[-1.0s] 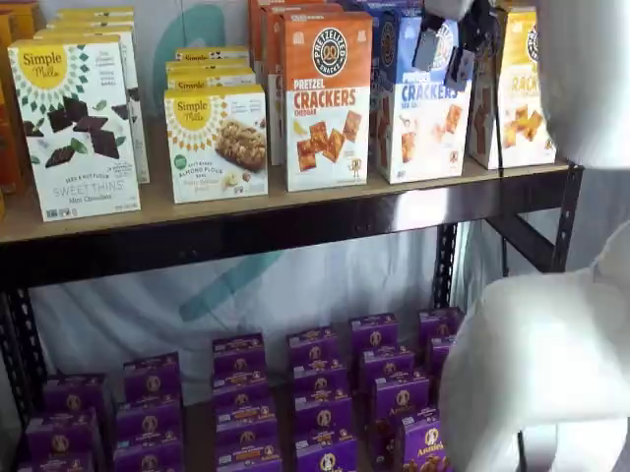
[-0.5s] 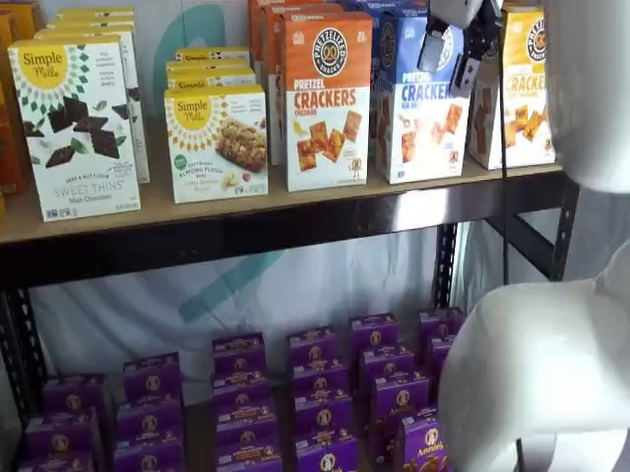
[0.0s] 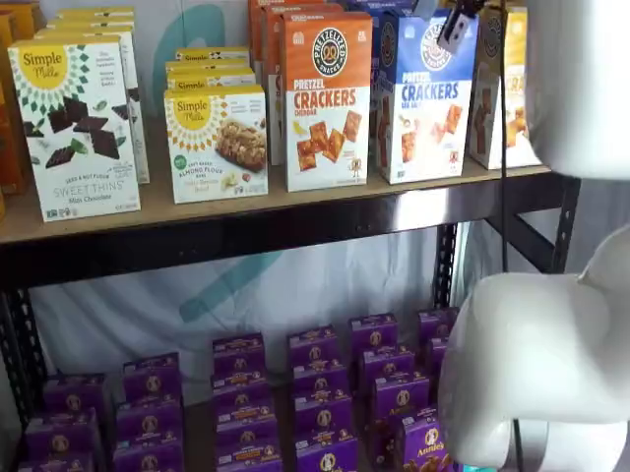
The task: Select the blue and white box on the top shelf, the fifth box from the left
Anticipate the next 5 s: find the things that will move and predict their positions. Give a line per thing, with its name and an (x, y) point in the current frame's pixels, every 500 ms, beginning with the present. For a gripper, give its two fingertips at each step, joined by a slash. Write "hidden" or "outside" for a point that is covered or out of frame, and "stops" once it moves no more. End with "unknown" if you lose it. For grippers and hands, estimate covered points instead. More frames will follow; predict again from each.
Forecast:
blue and white pretzel crackers box: (424, 96) (424, 96) (424, 96) (424, 96) (424, 96) (426, 96) (427, 96) (428, 97) (428, 97) (435, 96) (452, 107)
robot gripper: (421, 17)/(447, 49) (411, 0)/(433, 15) (413, 0)/(433, 25) (415, 6)/(433, 34) (417, 17)/(434, 43) (424, 31)/(438, 52) (429, 48)/(439, 60) (431, 56)/(438, 65) (431, 57)/(438, 66) (436, 55)/(443, 64) (453, 64)/(461, 73)

